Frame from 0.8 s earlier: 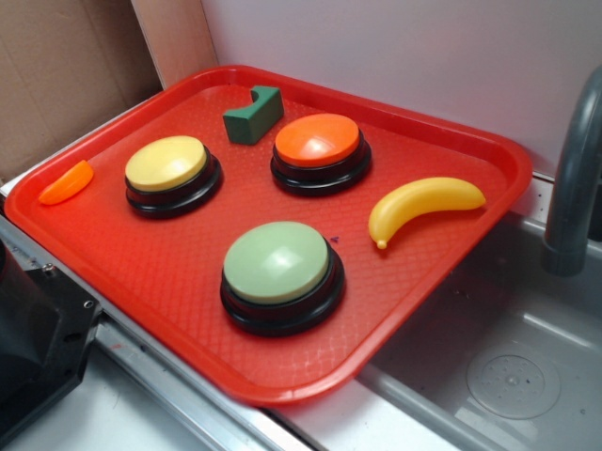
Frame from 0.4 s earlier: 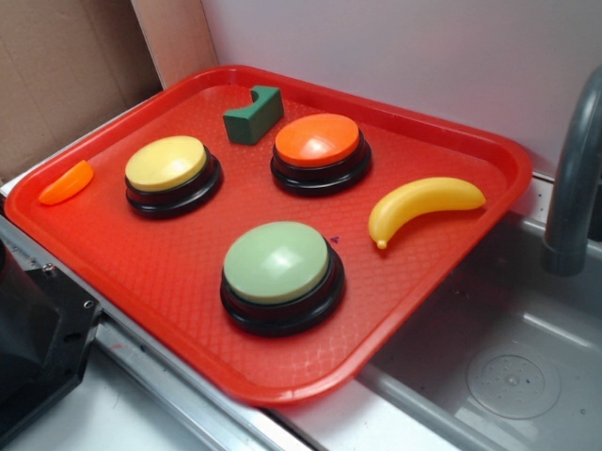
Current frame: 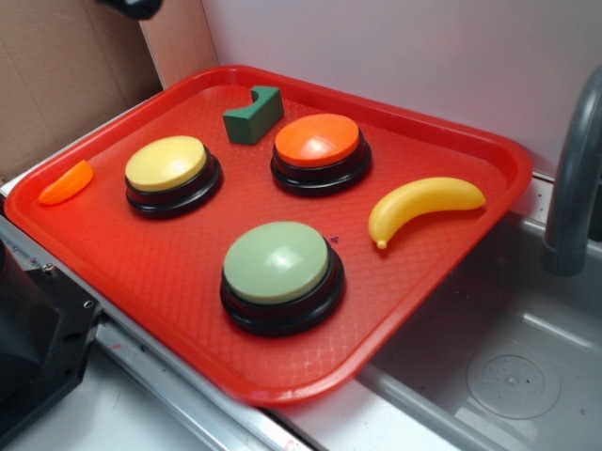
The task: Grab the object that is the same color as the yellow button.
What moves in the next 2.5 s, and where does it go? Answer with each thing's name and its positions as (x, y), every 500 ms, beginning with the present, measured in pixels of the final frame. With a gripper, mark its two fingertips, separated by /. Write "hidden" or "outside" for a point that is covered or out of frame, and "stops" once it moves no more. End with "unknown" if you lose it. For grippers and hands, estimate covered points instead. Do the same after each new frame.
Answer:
yellow toy banana: (420, 200) (420, 200) (420, 200) (420, 200) (421, 200) (378, 197)
robot's right gripper: outside/(158, 11) (286, 55)/(338, 93) (358, 134)/(415, 182) (379, 210)/(431, 259) (419, 210)/(466, 249) (381, 215)/(412, 240)

